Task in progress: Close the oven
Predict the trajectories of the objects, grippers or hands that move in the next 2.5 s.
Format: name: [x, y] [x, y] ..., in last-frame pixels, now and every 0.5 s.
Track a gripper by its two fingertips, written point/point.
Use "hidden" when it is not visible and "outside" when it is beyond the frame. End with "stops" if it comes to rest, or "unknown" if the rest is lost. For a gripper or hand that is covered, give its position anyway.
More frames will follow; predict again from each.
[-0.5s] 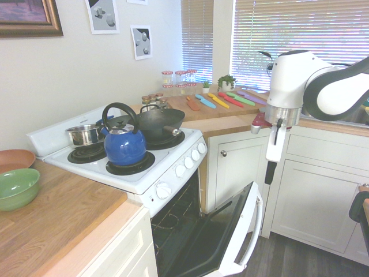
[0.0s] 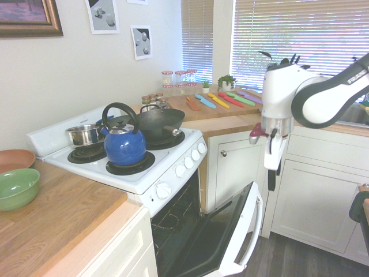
white oven door: [217, 238] [217, 238] [217, 238] [211, 238] [200, 235] [188, 232]
robot gripper: [272, 190]/[278, 175] [258, 226]/[265, 211] [255, 232]/[260, 217] [247, 231]/[253, 216] [223, 227]/[229, 213] [195, 223]/[202, 208]

